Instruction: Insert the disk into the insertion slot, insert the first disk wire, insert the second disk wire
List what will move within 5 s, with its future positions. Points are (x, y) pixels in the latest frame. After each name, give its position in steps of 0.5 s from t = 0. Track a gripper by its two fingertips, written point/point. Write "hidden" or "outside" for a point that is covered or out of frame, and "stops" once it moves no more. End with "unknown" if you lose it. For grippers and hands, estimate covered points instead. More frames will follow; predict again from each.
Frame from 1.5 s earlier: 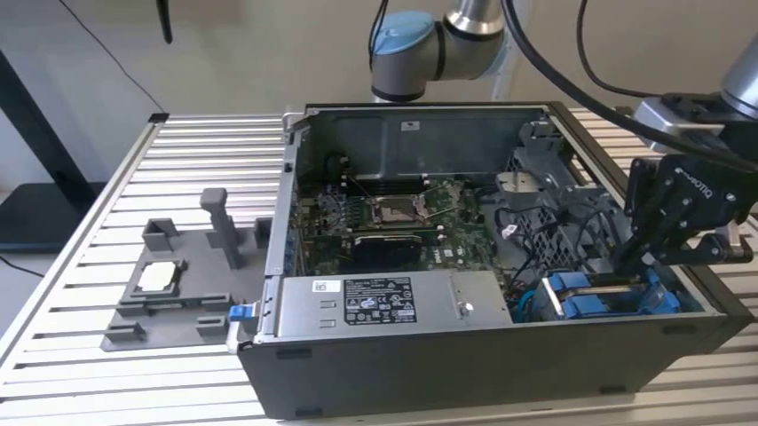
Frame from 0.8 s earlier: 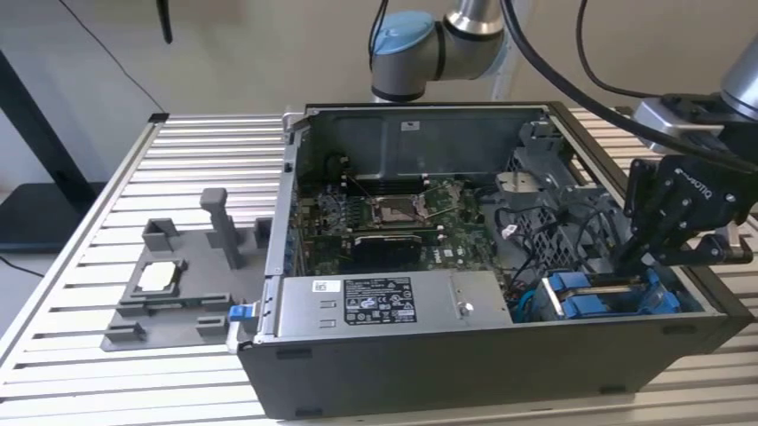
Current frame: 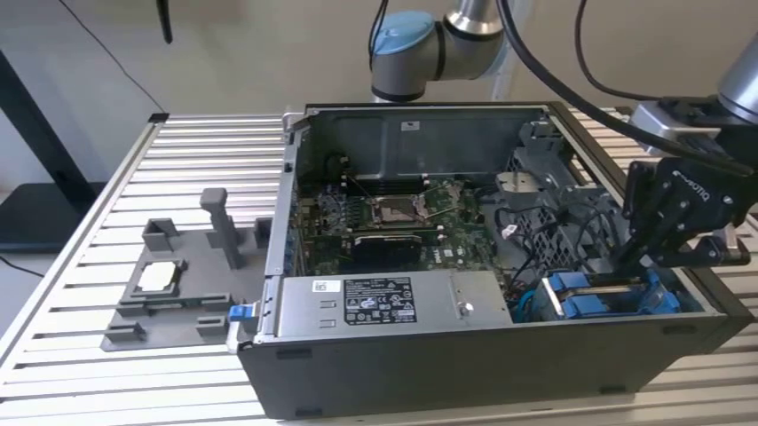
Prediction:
gripper: (622, 266)/(626, 273) (619, 268)/(624, 275) (619, 269)/(624, 276) (617, 266)/(625, 279) (619, 263)/(628, 276) (623, 256)/(632, 269) (629, 249)/(638, 262) (635, 241)/(645, 254) (640, 234)/(650, 247) (642, 229)/(652, 241) (638, 223)/(648, 236)

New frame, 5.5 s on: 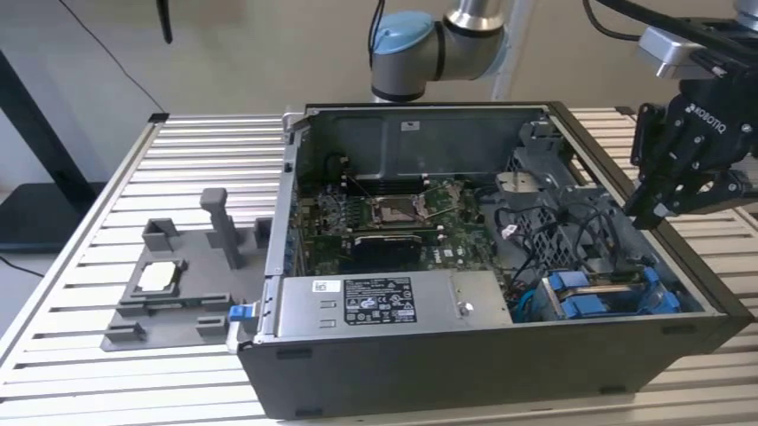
gripper: (630, 215)/(640, 227) (623, 207)/(632, 218) (616, 201)/(624, 212) (604, 200)/(611, 211) (589, 200)/(596, 211) (574, 200)/(581, 211) (564, 199)/(570, 210) (563, 199)/(570, 210) (569, 202)/(576, 213) (566, 204)/(573, 215) (564, 206)/(572, 216)

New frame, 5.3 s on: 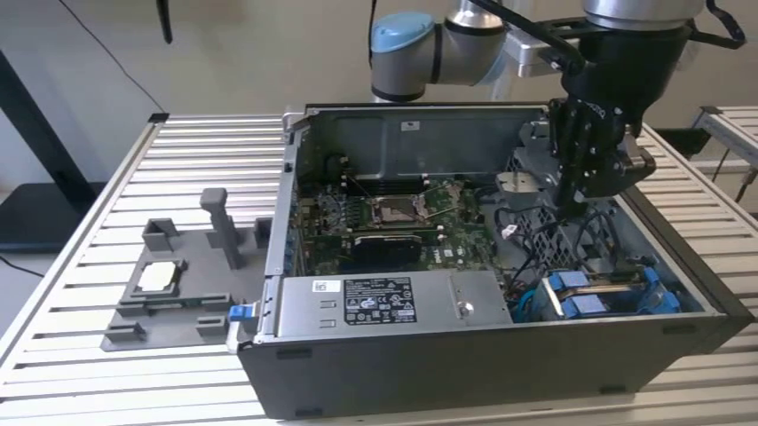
gripper: (562, 205)/(569, 215) (557, 204)/(565, 214) (553, 206)/(561, 216) (549, 209)/(557, 218) (545, 210)/(553, 220) (546, 210)/(553, 220) (549, 211)/(554, 218) stops

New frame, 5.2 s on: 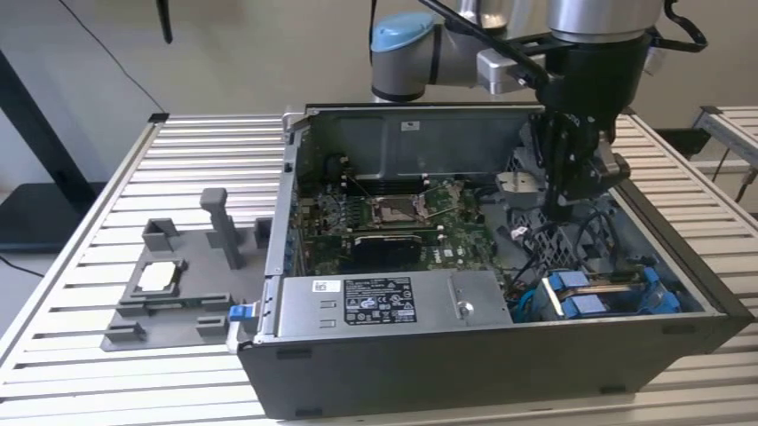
black disk wire with white tag: (527, 237) (529, 237) (531, 238) (533, 238) (535, 239) (536, 239) (538, 240) (540, 240) (542, 241) stops
gripper: (553, 214)/(555, 218) (558, 217)/(561, 220) (563, 221)/(566, 225) (569, 225)/(572, 229) (572, 228)/(575, 232) (572, 227)/(574, 231) (574, 231)/(576, 235) (577, 235)/(580, 239) (582, 239)/(585, 243) (588, 243)/(591, 247) (596, 249)/(599, 254)

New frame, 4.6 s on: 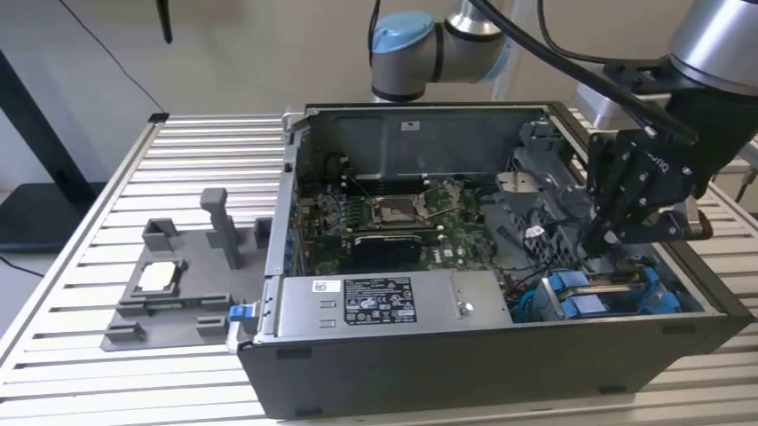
gripper: (590, 244)/(593, 248) (598, 250)/(601, 255) (600, 252)/(603, 257) (598, 254)/(600, 258) (598, 256)/(601, 261) (602, 259)/(605, 264) (603, 262)/(605, 267) stops

